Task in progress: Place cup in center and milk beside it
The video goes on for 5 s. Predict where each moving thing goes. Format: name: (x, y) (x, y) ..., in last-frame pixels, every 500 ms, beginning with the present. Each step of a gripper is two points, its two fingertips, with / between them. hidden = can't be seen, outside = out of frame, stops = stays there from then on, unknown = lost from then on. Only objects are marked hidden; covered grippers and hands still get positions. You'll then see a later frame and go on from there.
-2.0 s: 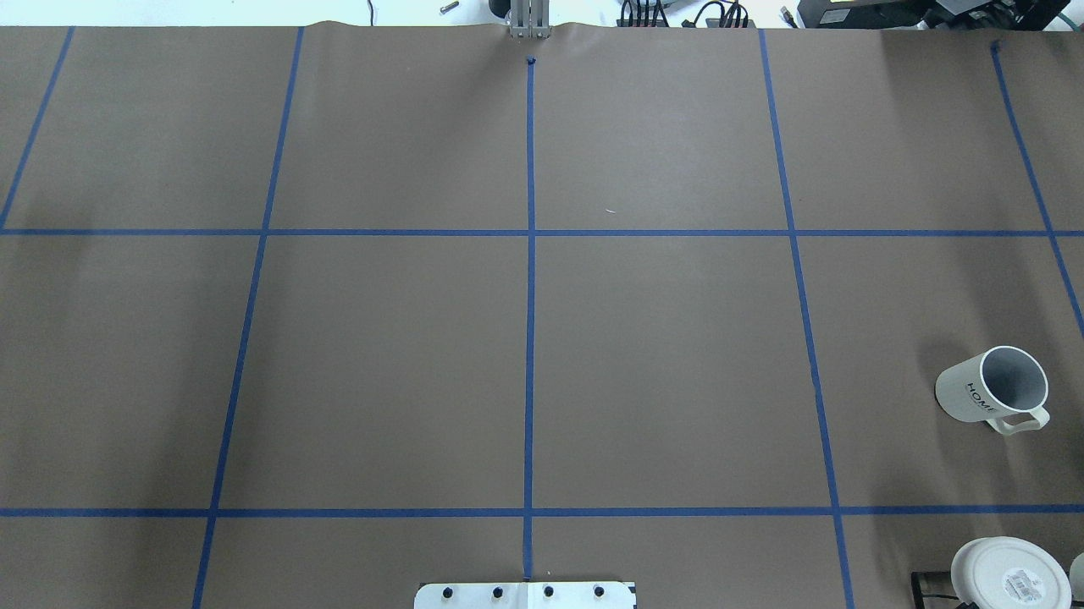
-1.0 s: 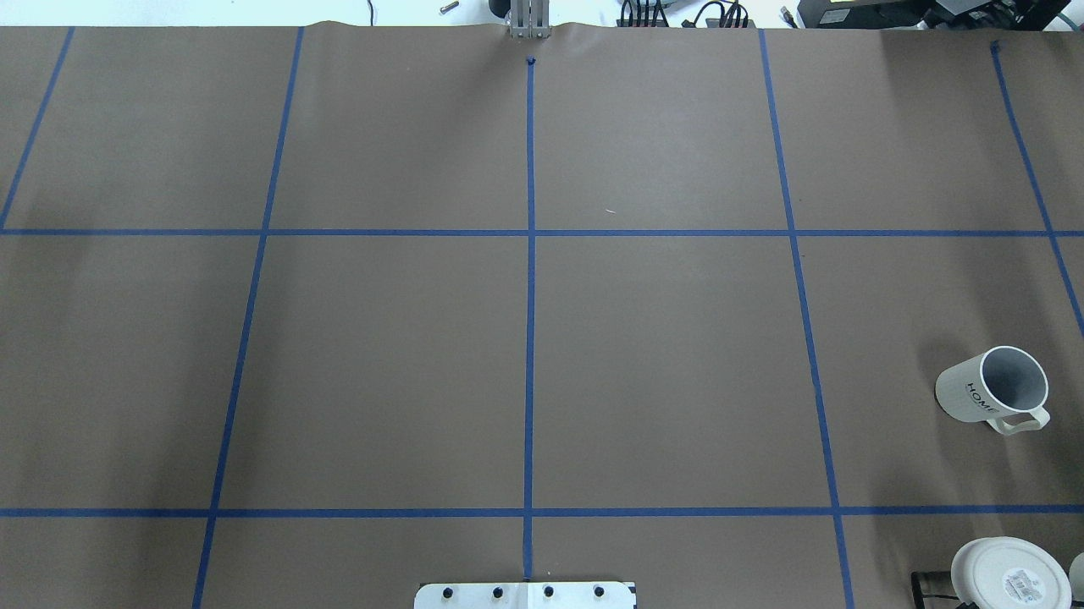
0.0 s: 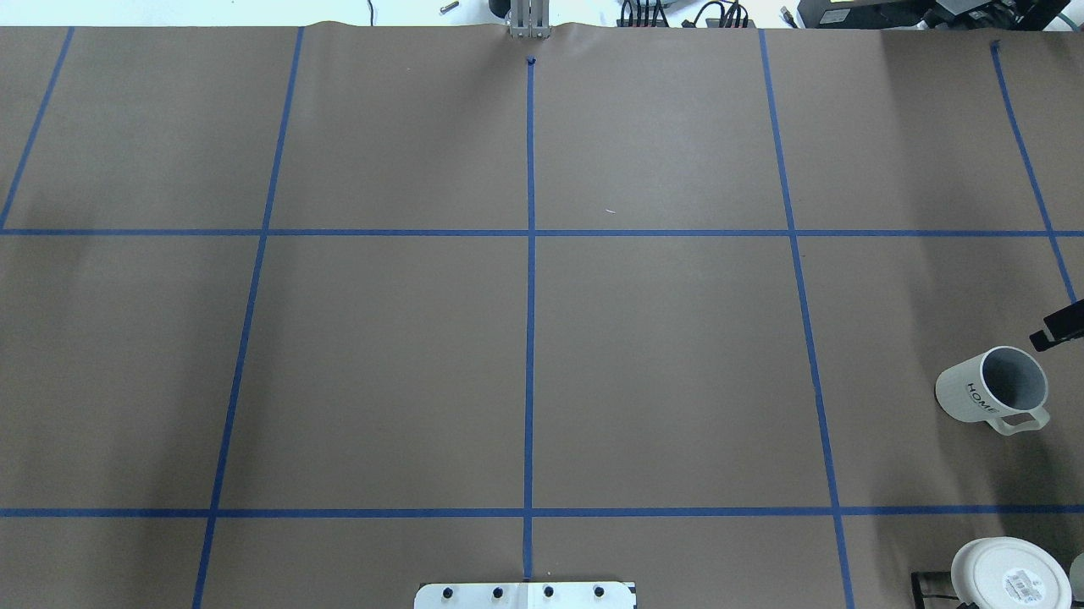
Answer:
white mug: (993, 389) (993, 389) (993, 389) (943, 351) (764, 302) (548, 249) (499, 237) stops
robot's right gripper: (1037, 343)/outside (1014, 370)/(1066, 360) (1017, 376)/(1039, 371) (1018, 353)/(1020, 353) (812, 296)/(815, 296) (581, 248)/(583, 249) (521, 238)/(526, 240) (507, 189)/(551, 210) (507, 181)/(567, 210) stops

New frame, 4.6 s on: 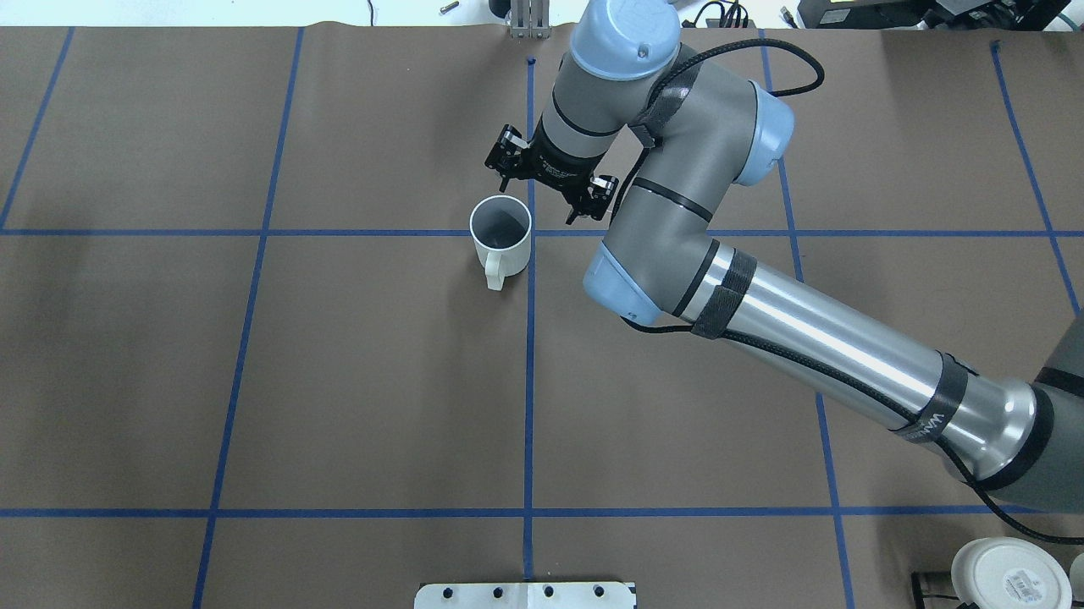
white mug: (501, 239) (501, 239) (501, 239) (501, 239) (503, 239) (510, 241) (517, 244) (524, 247) stops
blue and white milk carton: hidden hidden hidden hidden (126, 142) (253, 163) (379, 183) (461, 199) stops
robot's left gripper: outside outside outside outside (133, 106)/(164, 100) (382, 128)/(413, 123) (430, 158)/(461, 154) (444, 163)/(477, 158) (429, 162)/(493, 153) (342, 151)/(416, 140) (22, 167)/(102, 184)
robot's right gripper: (508, 187)/(568, 216) (508, 187)/(569, 216) (521, 193)/(582, 223) (638, 186)/(699, 215) (793, 165)/(856, 182) (927, 196)/(990, 204) (950, 209)/(1013, 217) (943, 211)/(1006, 218) (941, 214)/(1004, 221) (938, 210)/(1000, 218) (956, 198)/(1019, 204)

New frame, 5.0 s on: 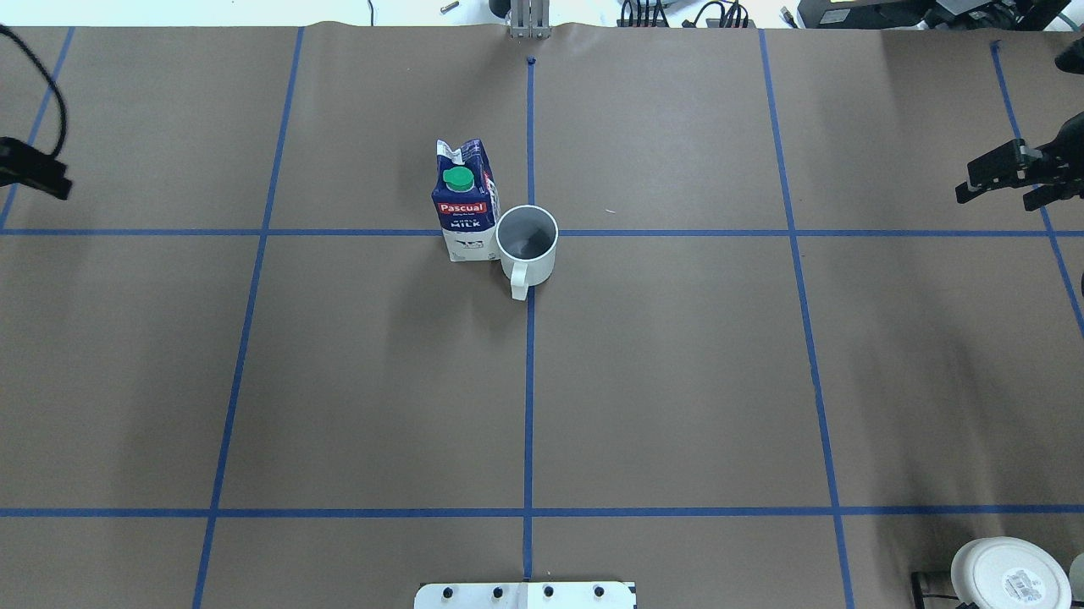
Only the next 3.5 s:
robot's left gripper: outside/(73, 186) outside outside outside outside outside outside outside
robot's right gripper: (961, 196)/(1024, 203) (1006, 191)/(1069, 192) (1068, 163)/outside outside outside (1072, 137)/outside (1055, 134)/outside (1053, 134)/outside

